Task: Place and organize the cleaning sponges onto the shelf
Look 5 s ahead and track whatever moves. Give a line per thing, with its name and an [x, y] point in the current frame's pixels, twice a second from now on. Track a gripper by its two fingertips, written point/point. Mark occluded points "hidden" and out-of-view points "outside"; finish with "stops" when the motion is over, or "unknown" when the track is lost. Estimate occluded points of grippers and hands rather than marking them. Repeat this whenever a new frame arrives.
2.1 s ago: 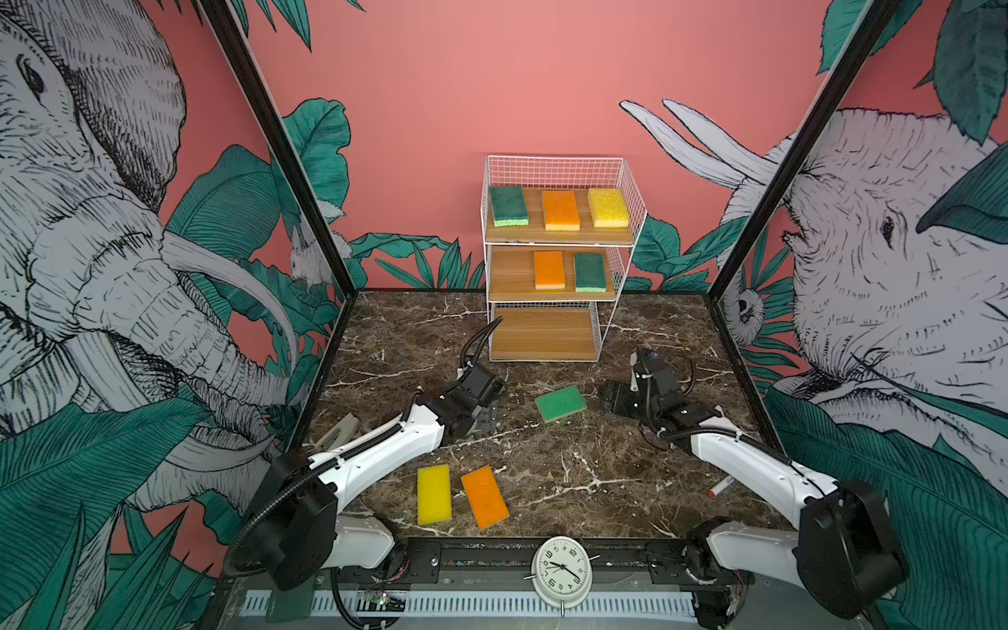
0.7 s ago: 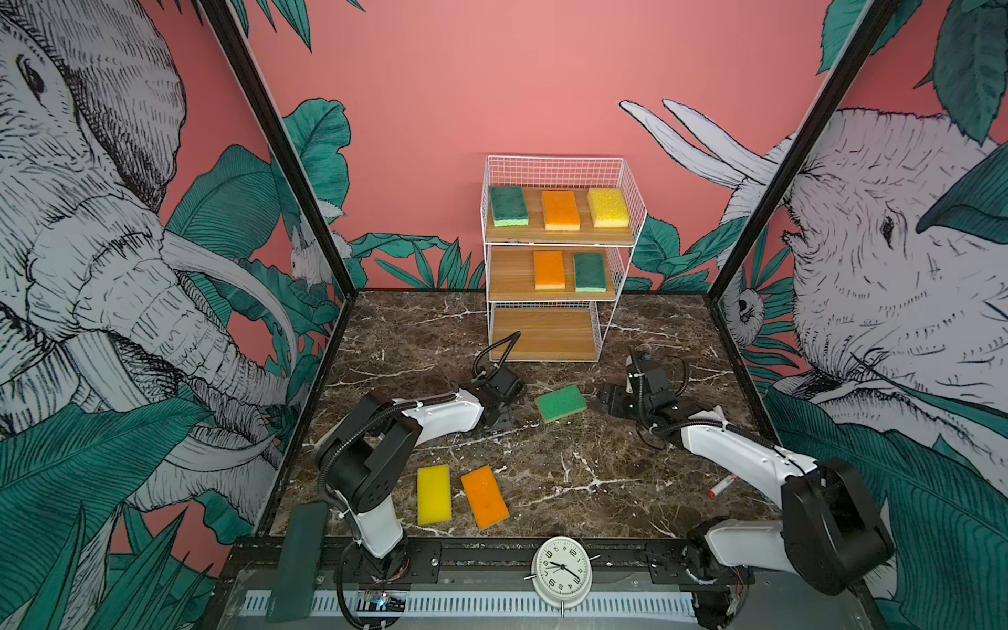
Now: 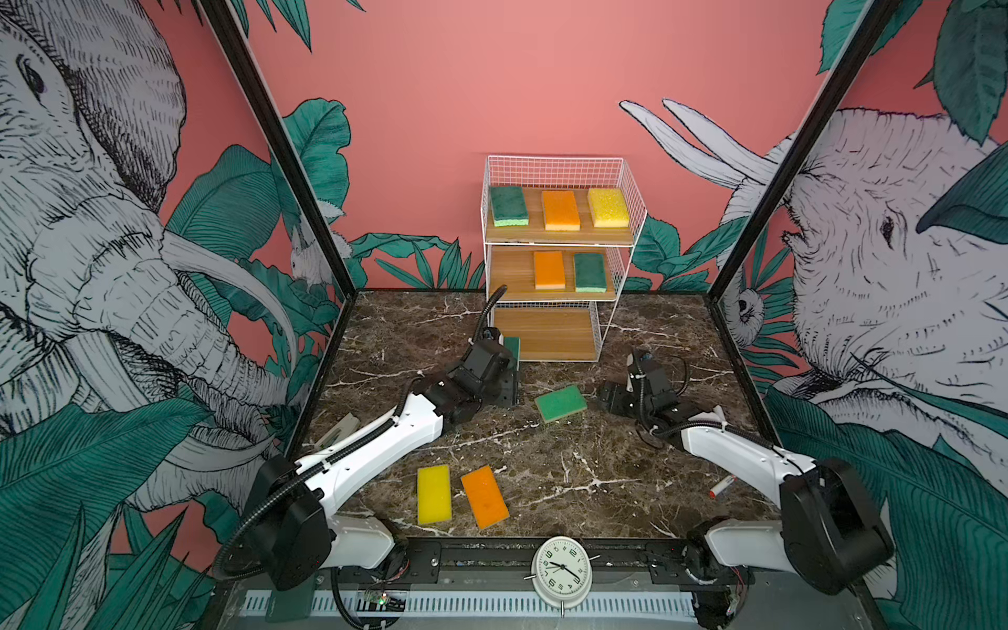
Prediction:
dark green sponge: [510, 356] [520, 320] [524, 289] [526, 277] [525, 270] [524, 267] [518, 267] [511, 269] [509, 276] stops
left gripper: [504, 361]/[518, 364] [513, 326]/[528, 329] [518, 297]/[532, 300] [519, 285]/[533, 288] [519, 278]/[534, 281] [517, 275]/[533, 278] [514, 274]/[531, 278] [506, 274]/[534, 280] [506, 275]/[535, 281] [504, 283]/[532, 290] [502, 296]/[526, 305]

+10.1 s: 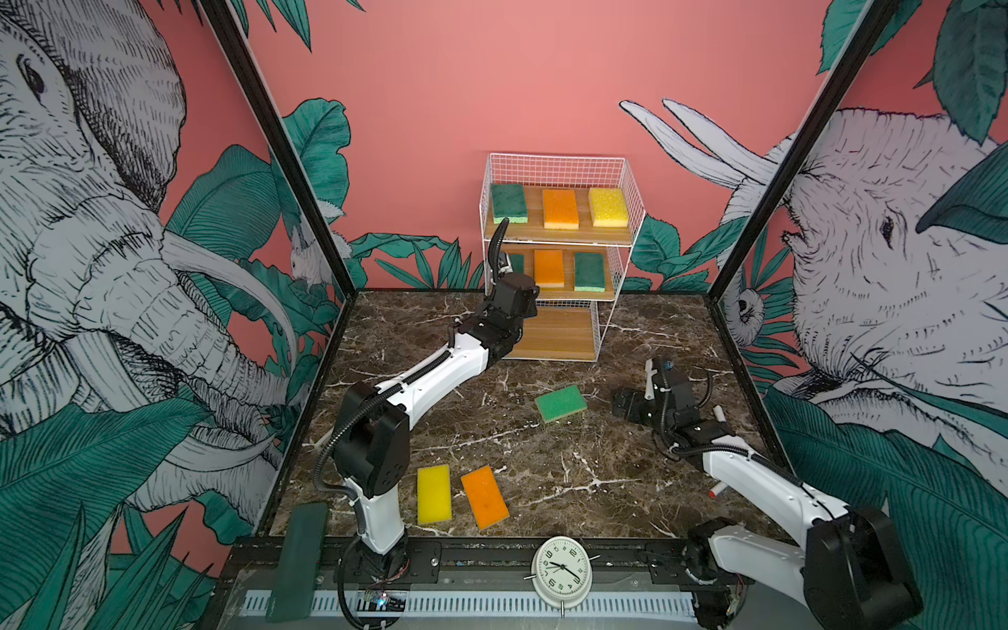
left gripper: [512, 287]/[528, 293] [512, 285]/[528, 291] [513, 285]/[529, 291] [514, 284]/[530, 290] [515, 283]/[531, 290] [519, 289]/[535, 295] [523, 295]/[540, 301] [521, 303]/[539, 310] [495, 328]/[514, 334] [463, 364]/[484, 370] [450, 387]/[473, 391]
right gripper: [613, 414]/[614, 392] [613, 414]/[614, 392] [613, 414]/[614, 392] [613, 414]/[614, 392] [613, 414]/[614, 392] [613, 414]/[614, 392] [613, 414]/[614, 392] [612, 415]/[614, 392] [605, 416]/[606, 394] [582, 419]/[582, 394] [554, 420]/[555, 394]

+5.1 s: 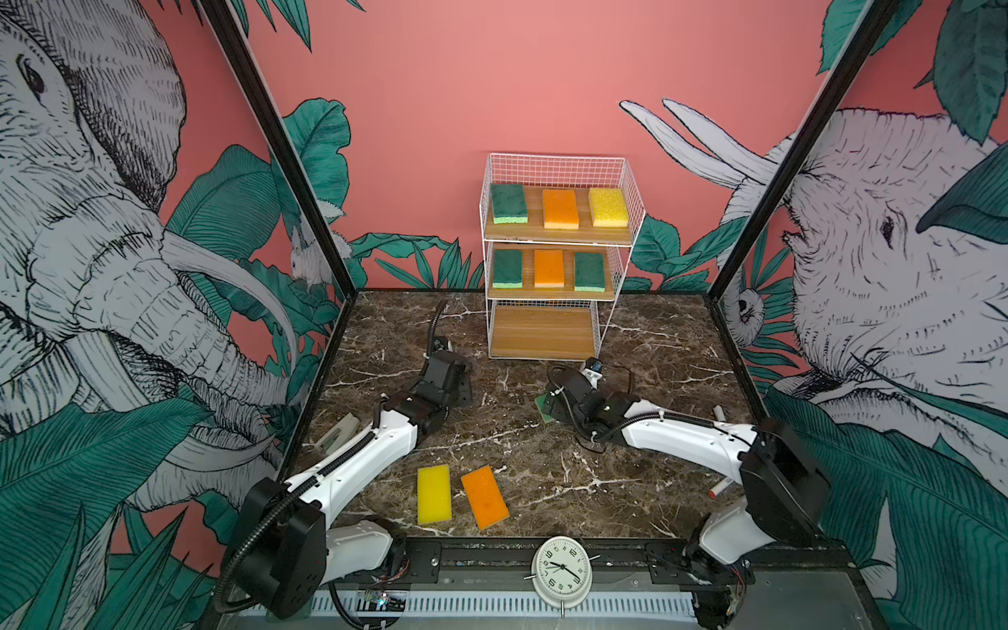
bright green sponge: [561, 403] hidden hidden hidden [561, 403] hidden hidden hidden [581, 403] hidden hidden
left gripper: [447, 392]/[471, 395] [442, 401]/[464, 402] [439, 400]/[461, 398] [432, 400]/[451, 395] [435, 398]/[454, 395] [433, 398]/[451, 394] [431, 397]/[449, 393] stops
right gripper: [548, 421]/[550, 394] [533, 417]/[535, 393] [529, 414]/[533, 390] [530, 412]/[537, 389] [534, 411]/[542, 389] [535, 411]/[544, 390] [536, 410]/[546, 390] [537, 409]/[548, 391] [547, 413]/[556, 395] [561, 430]/[569, 411] [571, 433]/[580, 414]

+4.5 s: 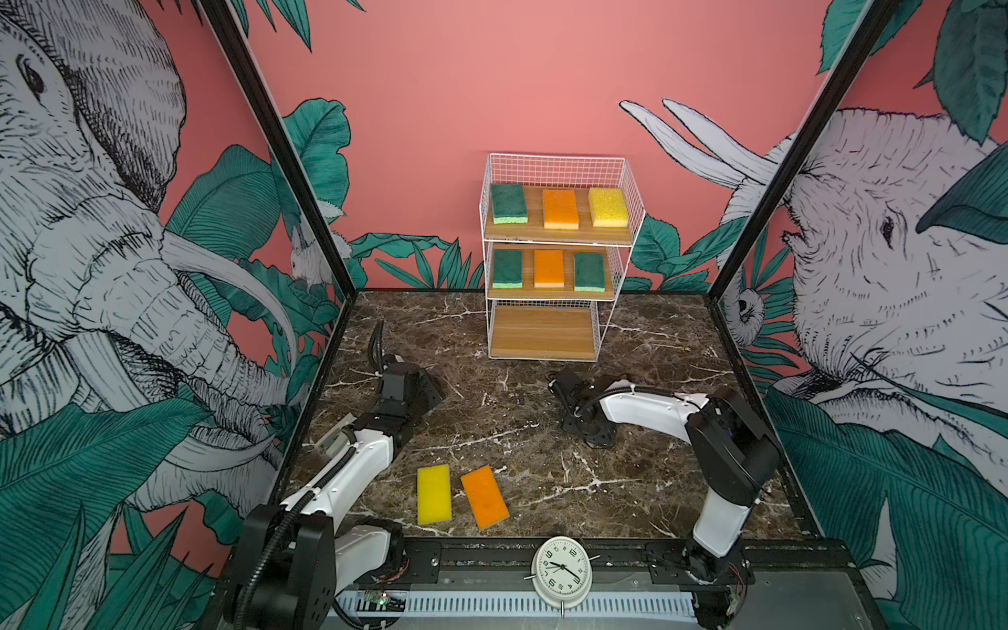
bright green sponge: hidden hidden hidden [610, 433] hidden hidden hidden [583, 403] [565, 371] [565, 354] [567, 347]
right gripper: [561, 430]/[569, 411] [571, 433]/[580, 414] [581, 437]/[591, 417] [588, 440]/[600, 420] [584, 441]/[600, 424] [586, 440]/[600, 426] [591, 439]/[600, 426] [577, 415]/[588, 408] [560, 385]/[572, 379] [559, 367]/[572, 362] [561, 359]/[574, 355]

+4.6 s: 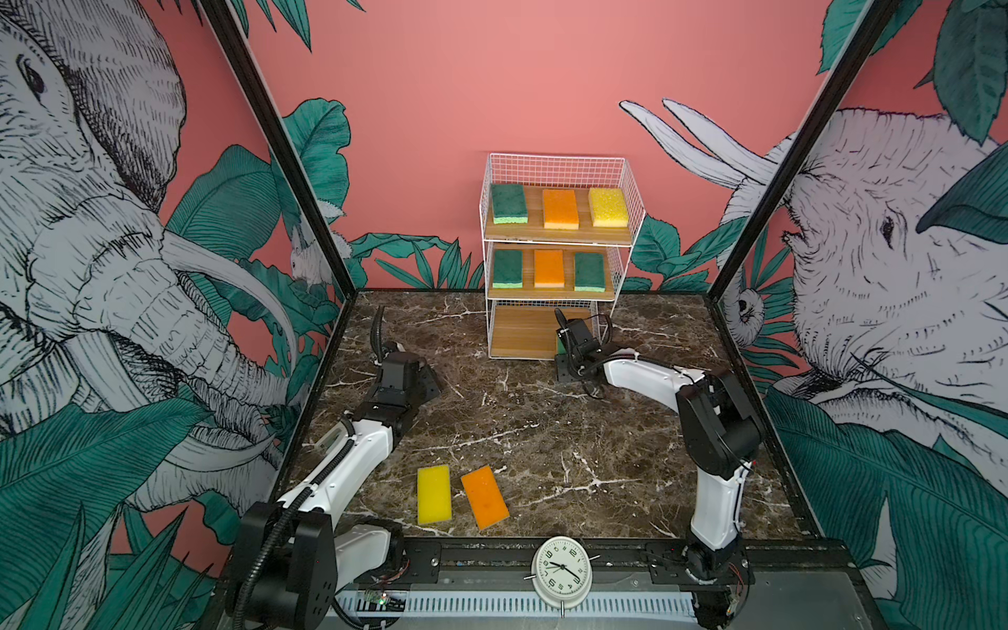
bright green sponge: [565, 351] [568, 346] [570, 340] [572, 337] hidden hidden hidden hidden hidden hidden [575, 332]
left gripper: [424, 394]/[443, 389] [424, 393]/[443, 388] [425, 391]/[444, 387] [425, 391]/[444, 386] [425, 391]/[444, 386] [426, 390]/[445, 385] [426, 389]/[445, 385] [424, 391]/[443, 386] [423, 392]/[442, 387] [427, 409]/[447, 406] [444, 445]/[465, 443]
right gripper: [559, 364]/[572, 359] [562, 358]/[574, 354] [564, 353]/[577, 348] [565, 349]/[578, 344] [563, 347]/[578, 343] [562, 345]/[579, 341] [559, 345]/[580, 342] [555, 350]/[577, 345] [551, 354]/[574, 348] [551, 375]/[573, 368] [560, 403]/[576, 391]

